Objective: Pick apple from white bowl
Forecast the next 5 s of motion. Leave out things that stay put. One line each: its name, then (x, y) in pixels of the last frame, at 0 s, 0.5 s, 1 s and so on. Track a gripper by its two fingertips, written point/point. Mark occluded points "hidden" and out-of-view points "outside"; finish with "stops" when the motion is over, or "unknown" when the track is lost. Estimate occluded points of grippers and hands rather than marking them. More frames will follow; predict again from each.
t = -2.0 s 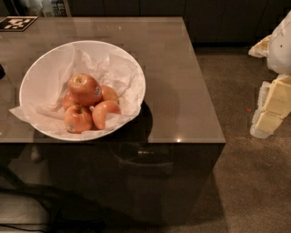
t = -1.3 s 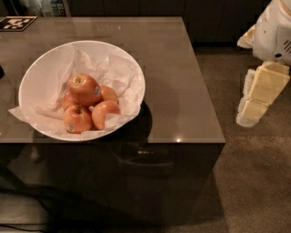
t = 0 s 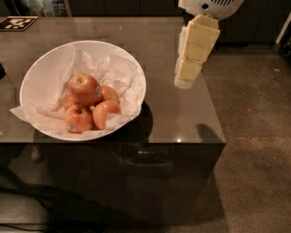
robot gripper with yellow fingers: (182, 85)/(180, 5) (154, 92)/(147, 16) (128, 100)/(118, 30) (125, 101)/(114, 32) (113, 101)/(102, 36) (103, 103)/(92, 42) (97, 108)/(89, 51) (97, 111)/(90, 57) (99, 113)/(92, 61) (96, 111)/(92, 68) (95, 109)/(92, 72)

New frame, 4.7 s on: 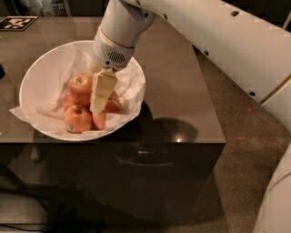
red apple: (85, 89) (85, 89) (85, 89) (84, 89) (78, 79) (72, 67) (88, 66) (102, 71) (93, 74) (87, 76) (87, 76)
robot gripper with yellow fingers: (95, 111)/(92, 70) (94, 108)/(92, 72) (93, 105)/(92, 75) (93, 103)/(92, 76) (89, 93)/(87, 67) (83, 80)/(81, 56) (74, 53)/(73, 40) (65, 31)/(65, 26) (66, 31)/(65, 26) (66, 35)/(65, 22) (68, 47)/(65, 9)

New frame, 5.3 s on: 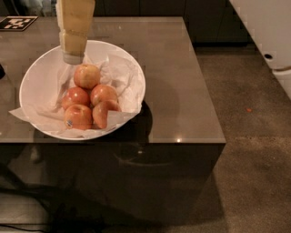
robot gripper with yellow fingers: (73, 61)/(67, 0) (73, 64)/(68, 3) (74, 71)/(70, 11) (75, 81)/(74, 27) (76, 90)/(78, 44) (76, 89)/(78, 44) (77, 86)/(78, 50) (77, 89)/(78, 45) (77, 90)/(78, 44) (77, 92)/(78, 47) (76, 95)/(77, 51)

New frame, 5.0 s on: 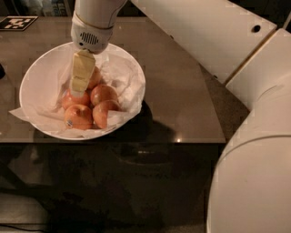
robot gripper with yellow fingers: (76, 95)/(77, 51) (76, 98)/(77, 54) (76, 101)/(77, 57) (76, 104)/(78, 61) (77, 107)/(79, 65) (78, 107)/(81, 70) (80, 101)/(82, 76) (81, 101)/(83, 76) (80, 101)/(82, 76) (80, 98)/(82, 74) (81, 87)/(83, 67)

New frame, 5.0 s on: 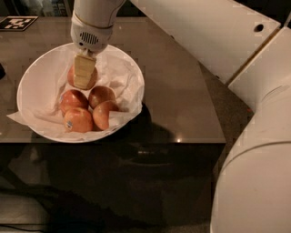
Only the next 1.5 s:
red apple: (82, 76) (86, 65) (89, 54) (84, 29)
robot gripper with yellow fingers: (81, 87)/(83, 67) (84, 77)/(86, 57) (86, 66)/(88, 46) (82, 40)/(84, 20)

